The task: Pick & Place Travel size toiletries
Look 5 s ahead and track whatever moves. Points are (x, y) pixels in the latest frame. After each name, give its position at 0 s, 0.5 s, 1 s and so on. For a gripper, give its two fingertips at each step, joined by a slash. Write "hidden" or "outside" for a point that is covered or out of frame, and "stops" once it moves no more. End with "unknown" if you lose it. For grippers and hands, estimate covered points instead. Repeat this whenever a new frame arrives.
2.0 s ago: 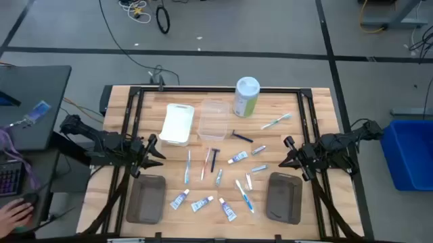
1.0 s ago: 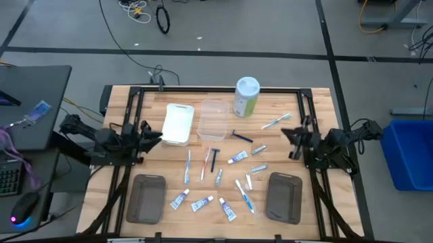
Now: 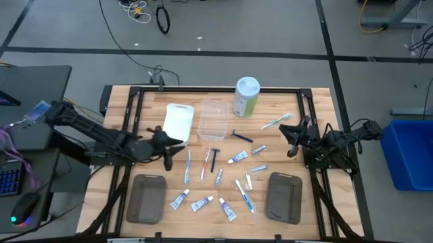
blue and white toothbrush: (187, 167) (187, 167) (187, 167) (188, 167) (190, 168) (189, 167) (187, 150) (177, 126) stops
robot's left gripper: (184, 143)/(186, 147) (187, 155)/(189, 158) (187, 158)/(190, 161) (188, 158)/(191, 160) (192, 163)/(195, 166) (195, 164)/(195, 164) (193, 147)/(193, 147) (182, 110)/(182, 111) (182, 115)/(183, 115) (181, 118)/(183, 120) (193, 116)/(196, 119)
robot's right gripper: (278, 129)/(279, 127) (277, 146)/(276, 141) (245, 147)/(245, 141) (233, 148)/(234, 139) (233, 141)/(234, 134) stops

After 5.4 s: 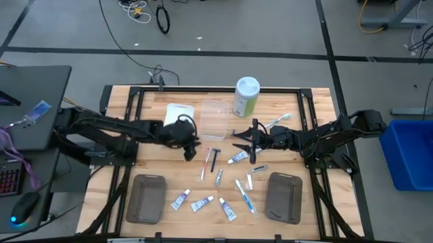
robot's left gripper: (199, 140)/(201, 144) (197, 160)/(198, 164) (191, 183)/(192, 187) (187, 186)/(188, 193) (185, 189)/(187, 194) (185, 186)/(187, 190) (177, 183)/(181, 188) (178, 186)/(184, 190) (179, 190)/(183, 193) (185, 187)/(185, 191) (183, 191)/(176, 198)

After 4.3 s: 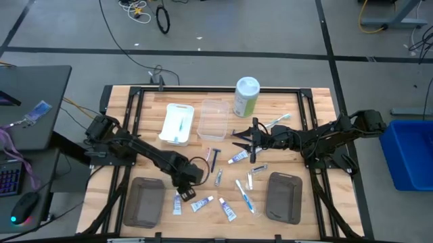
robot's left gripper: (183, 190)/(184, 192) (180, 192)/(175, 198) (183, 194)/(175, 200) (184, 195)/(175, 201) (186, 196)/(179, 201) (187, 197)/(185, 200) (178, 187)/(177, 190) (149, 184)/(150, 188) (138, 194)/(139, 199) (142, 190)/(143, 199) (163, 165)/(165, 173)

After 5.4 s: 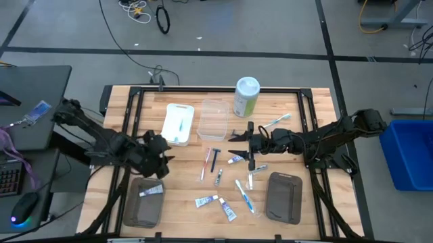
dark blue razor: (214, 159) (214, 159) (214, 159) (213, 160) (212, 161) (229, 170) (257, 184) (278, 191) stops
robot's left gripper: (172, 149)/(175, 156) (186, 147)/(189, 154) (190, 143)/(192, 149) (190, 145)/(192, 152) (190, 146)/(192, 153) (190, 146)/(192, 152) (191, 143)/(193, 149) (194, 141)/(196, 148) (194, 141)/(196, 148) (194, 140)/(196, 146) (193, 136)/(196, 142)
robot's right gripper: (228, 150)/(228, 141) (223, 157)/(223, 148) (215, 166)/(213, 158) (215, 163)/(213, 156) (215, 163)/(213, 160) (216, 164)/(216, 164) (258, 182)/(258, 181) (283, 194)/(283, 194) (282, 189)/(284, 186) (262, 173)/(264, 169) (258, 152)/(260, 145)

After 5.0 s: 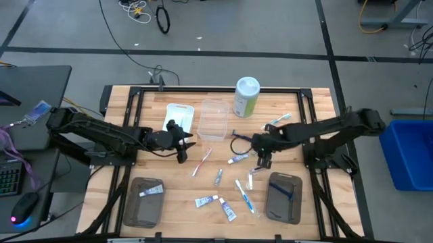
red and white toothbrush: (202, 162) (202, 162) (202, 162) (202, 162) (202, 162) (202, 162) (202, 162) (201, 162) (201, 163) (198, 164) (191, 158)
small silver tube: (258, 150) hidden hidden hidden hidden hidden (214, 111) stops
robot's left gripper: (193, 136)/(196, 142) (193, 136)/(196, 143) (193, 136)/(196, 143) (193, 136)/(196, 143) (193, 136)/(196, 143) (193, 136)/(196, 143) (195, 140)/(197, 147) (203, 152)/(206, 158) (201, 160)/(204, 166) (201, 162)/(202, 164) (196, 155)/(197, 156)
robot's right gripper: (258, 152)/(260, 145) (257, 154)/(258, 146) (255, 153)/(256, 151) (231, 145)/(232, 143) (212, 115)/(214, 113) (213, 116)/(215, 113) (211, 117)/(214, 113) (224, 128)/(226, 122) (234, 135)/(236, 129) stops

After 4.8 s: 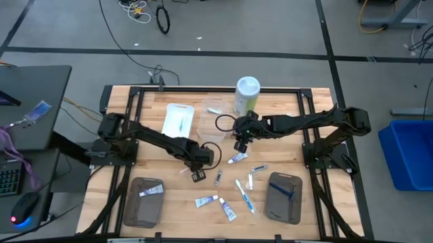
red and white toothbrush: (194, 164) (187, 150) (180, 136) (176, 127) stops
robot's left gripper: (199, 165)/(199, 166) (183, 129)/(184, 130) (177, 116)/(178, 117) (178, 119)/(180, 121) (180, 118)/(184, 121) (188, 117)/(190, 122) (199, 146)/(200, 152) (210, 181)/(210, 187) (207, 194)/(207, 200) (210, 201)/(210, 206) (207, 202)/(206, 205)
robot's right gripper: (234, 135)/(236, 129) (233, 134)/(235, 129) (233, 134)/(235, 129) (233, 135)/(235, 130) (232, 135)/(234, 130) (232, 138)/(234, 134) (230, 140)/(232, 135) (226, 145)/(227, 140) (229, 161)/(231, 156) (228, 166)/(229, 161) (228, 165)/(229, 160)

